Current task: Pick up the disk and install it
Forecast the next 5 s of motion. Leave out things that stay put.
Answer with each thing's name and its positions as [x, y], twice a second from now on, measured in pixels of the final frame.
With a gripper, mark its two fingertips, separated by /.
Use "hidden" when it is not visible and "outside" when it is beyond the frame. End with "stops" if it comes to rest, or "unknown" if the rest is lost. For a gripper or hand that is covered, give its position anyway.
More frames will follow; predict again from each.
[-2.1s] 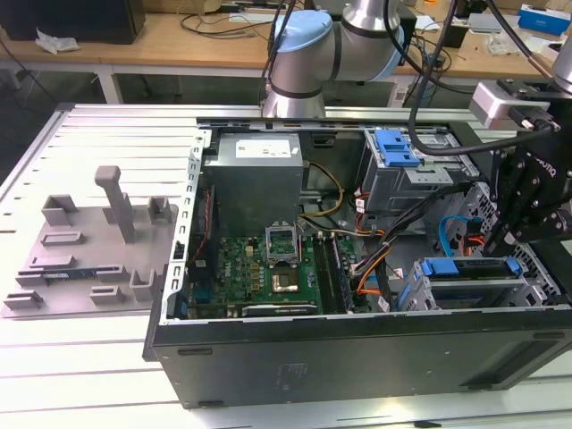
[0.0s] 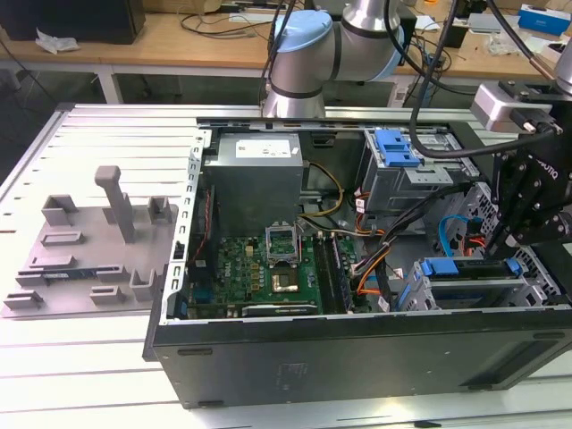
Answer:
gripper: [495, 248]/[498, 252] [494, 248]/[497, 253] [494, 249]/[497, 253] [493, 249]/[496, 253] [493, 249]/[496, 254] [492, 250]/[495, 254] [491, 252]/[493, 256] [490, 254]/[492, 258] [488, 255]/[491, 260] [487, 253]/[492, 262] [495, 234]/[506, 252]

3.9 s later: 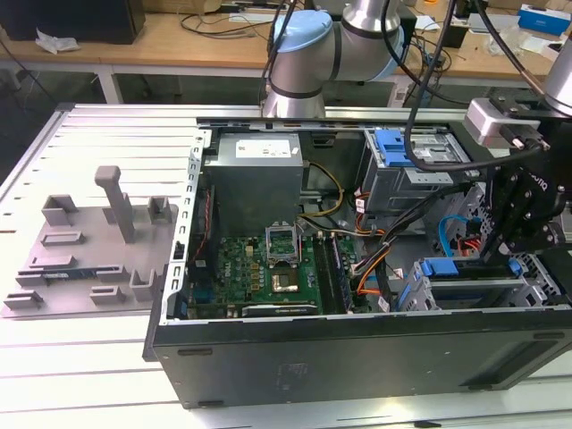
gripper: [488, 255]/[491, 259] [487, 255]/[490, 260] [493, 237]/[504, 254] [502, 224]/[514, 242] [503, 224]/[514, 242] [503, 224]/[515, 241] [504, 220]/[516, 237] [502, 203]/[515, 217] [487, 204]/[500, 217] [478, 212]/[489, 224] [477, 219]/[482, 225]

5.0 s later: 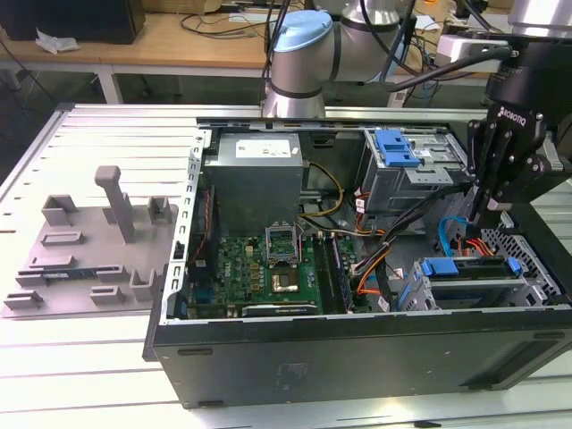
blue SATA cable plug: [474, 227] [474, 228] [473, 229] [473, 230] [472, 231] [472, 231] [472, 232] [473, 233] [474, 235] [475, 240] [477, 245]
gripper: [477, 219]/[482, 225] [477, 219]/[481, 225] [475, 221]/[480, 226] [474, 223]/[478, 228] [473, 224]/[477, 229] [474, 226]/[476, 229] [473, 226]/[476, 229] [473, 227]/[476, 230] [475, 229]/[477, 232] [476, 229]/[478, 233] [480, 238]/[482, 242]

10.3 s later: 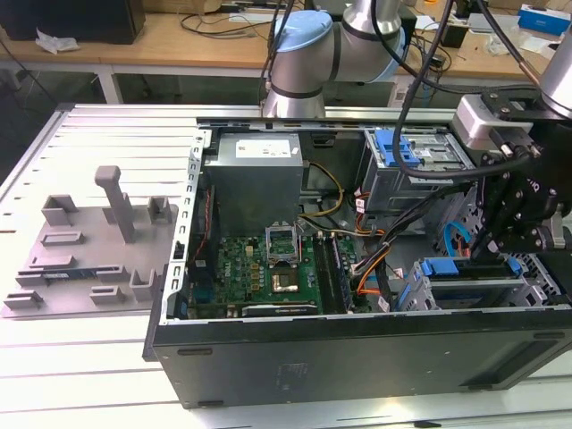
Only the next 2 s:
gripper: [479, 250]/[481, 254] [478, 251]/[480, 256] [477, 253]/[479, 257] [476, 255]/[478, 260] [480, 238]/[489, 257]

